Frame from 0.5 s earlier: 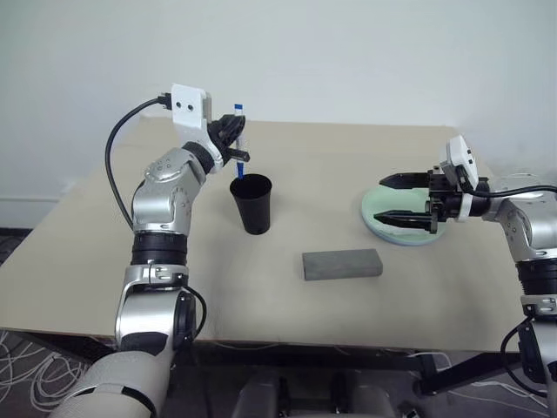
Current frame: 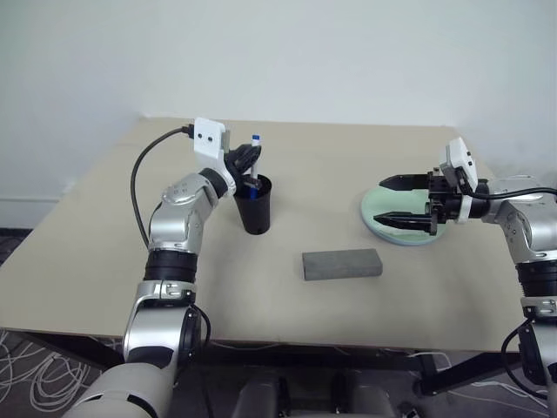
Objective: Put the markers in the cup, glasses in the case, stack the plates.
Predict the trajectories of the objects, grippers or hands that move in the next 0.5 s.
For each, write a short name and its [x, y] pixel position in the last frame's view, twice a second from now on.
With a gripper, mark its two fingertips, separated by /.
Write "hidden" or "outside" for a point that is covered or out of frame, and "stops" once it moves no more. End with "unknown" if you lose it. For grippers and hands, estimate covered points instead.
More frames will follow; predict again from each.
blue and white marker: [254, 168] [258, 201]
left gripper: [252, 145]/[261, 146] [254, 159]/[272, 165]

